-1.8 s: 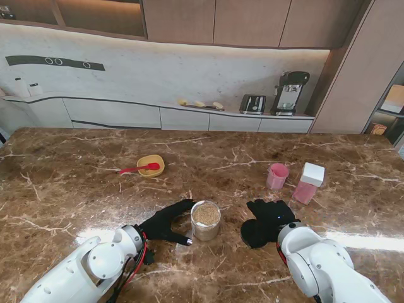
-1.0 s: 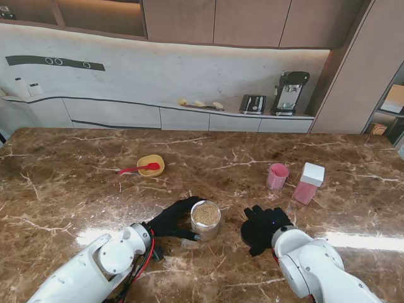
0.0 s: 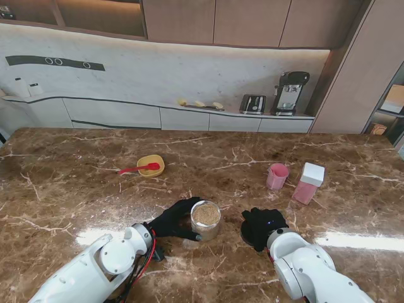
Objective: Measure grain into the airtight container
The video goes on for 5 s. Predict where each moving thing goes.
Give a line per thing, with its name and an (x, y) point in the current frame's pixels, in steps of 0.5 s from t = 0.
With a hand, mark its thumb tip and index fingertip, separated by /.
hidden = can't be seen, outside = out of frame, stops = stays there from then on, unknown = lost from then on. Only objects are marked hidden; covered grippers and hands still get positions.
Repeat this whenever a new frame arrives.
round black lid: (254, 233) (253, 232) (251, 231) (250, 231) (249, 230) (247, 230) (237, 223) (225, 215) (213, 207) (209, 210) (206, 212)
right robot hand: (257, 250)/(243, 214) (255, 249)/(242, 213) (253, 247)/(241, 213) (252, 247)/(240, 212) (250, 246)/(239, 212) (249, 246)/(238, 212) (239, 239)/(227, 206) (228, 230)/(214, 198) (216, 222)/(201, 190) (213, 225)/(196, 194) (210, 227)/(192, 196)

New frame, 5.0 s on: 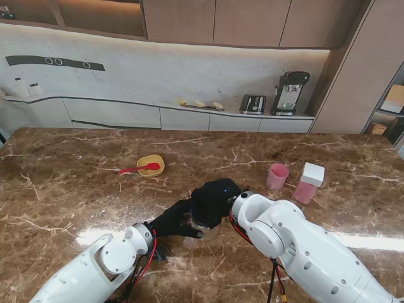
right robot hand: (210, 227)/(192, 196) (210, 229)/(191, 198) (210, 230)/(190, 198) (208, 229)/(191, 198) (212, 229)/(191, 199) (217, 230)/(191, 201) (218, 228)/(191, 201) (208, 229)/(189, 197) (200, 229)/(186, 196) (199, 226)/(186, 197) (198, 223)/(184, 195)

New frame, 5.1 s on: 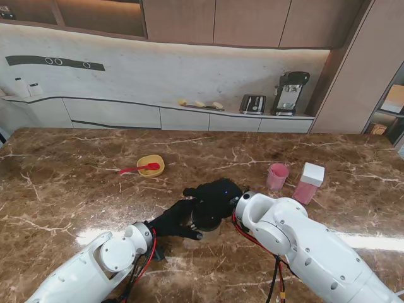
right robot hand: (197, 223)/(184, 193) (218, 232)/(194, 198) (215, 230)/(193, 201) (196, 230)/(187, 199) (210, 236)/(191, 194) (225, 226)/(193, 195) (219, 228)/(193, 198) (209, 230)/(191, 198) (206, 229)/(187, 194) (224, 226)/(191, 195) (219, 229)/(193, 201)

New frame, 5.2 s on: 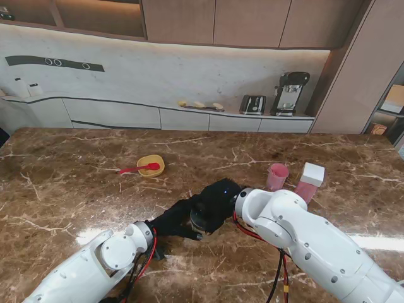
right robot hand: (209, 232)/(192, 198) (203, 229)/(186, 194) (215, 228)/(190, 196) (226, 226)/(194, 198) (215, 231)/(193, 199) (202, 235)/(194, 199) (208, 236)/(191, 191) (222, 230)/(193, 198) (211, 233)/(193, 199) (202, 233)/(188, 198) (200, 227)/(184, 193)

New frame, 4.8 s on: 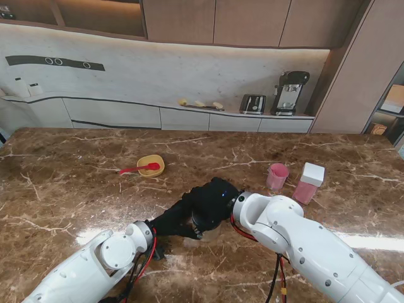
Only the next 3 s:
left robot hand: (201, 237)/(203, 199) (201, 236)/(205, 200) (192, 232)/(196, 192) (185, 224)/(187, 183) (182, 217)/(182, 177) stops
right robot hand: (200, 230)/(183, 196) (201, 223)/(186, 189) (212, 215)/(203, 182) (217, 212)/(219, 179) (223, 208)/(226, 179) (225, 206)/(226, 179) (223, 209)/(224, 182)

